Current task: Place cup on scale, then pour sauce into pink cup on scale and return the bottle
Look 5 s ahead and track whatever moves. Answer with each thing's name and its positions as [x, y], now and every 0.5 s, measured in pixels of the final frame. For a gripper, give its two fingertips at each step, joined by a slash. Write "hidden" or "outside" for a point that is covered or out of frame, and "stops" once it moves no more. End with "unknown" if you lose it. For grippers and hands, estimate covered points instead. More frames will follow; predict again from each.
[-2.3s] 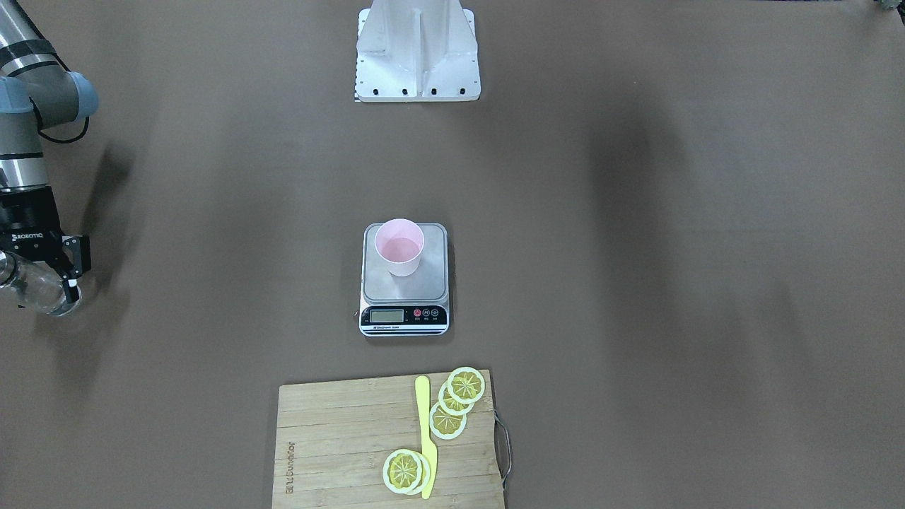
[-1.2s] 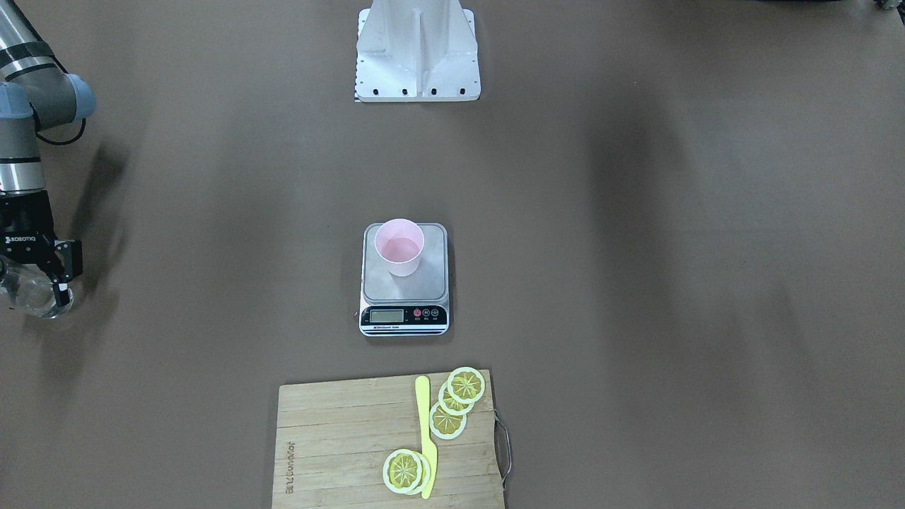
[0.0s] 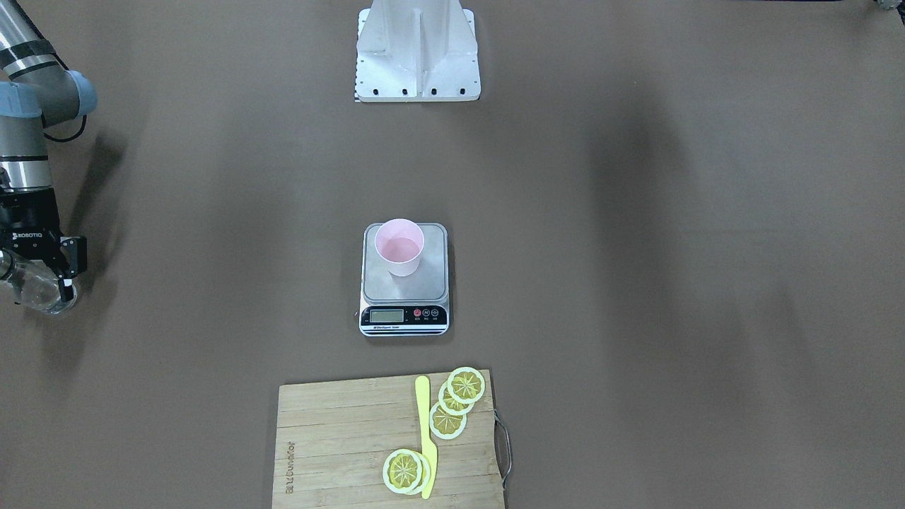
robot's right gripper: [65, 300]/[24, 302] [69, 299]/[28, 301] [75, 296]/[22, 298] [80, 293]/[22, 295] [69, 261]/[13, 267] [52, 229]/outside [31, 223]/outside outside outside outside outside

